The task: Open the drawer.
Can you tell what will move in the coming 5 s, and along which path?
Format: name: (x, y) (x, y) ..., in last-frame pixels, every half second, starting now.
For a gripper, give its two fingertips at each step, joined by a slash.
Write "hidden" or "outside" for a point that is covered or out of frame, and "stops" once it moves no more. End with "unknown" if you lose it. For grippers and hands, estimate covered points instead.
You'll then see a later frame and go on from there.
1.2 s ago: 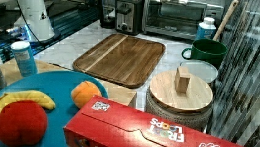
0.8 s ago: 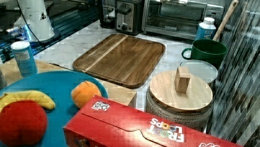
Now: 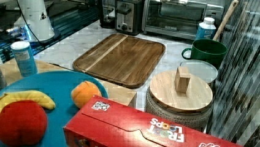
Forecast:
robot gripper: outside (113, 13)/(130, 10) (106, 20)/(123, 16) (98, 28)/(115, 22) (94, 40)/(111, 32) (97, 56)/(111, 48) (89, 66)/(104, 58) (79, 73)/(96, 66) (68, 81)/(87, 74) (69, 81)/(89, 75) (70, 80)/(91, 75)

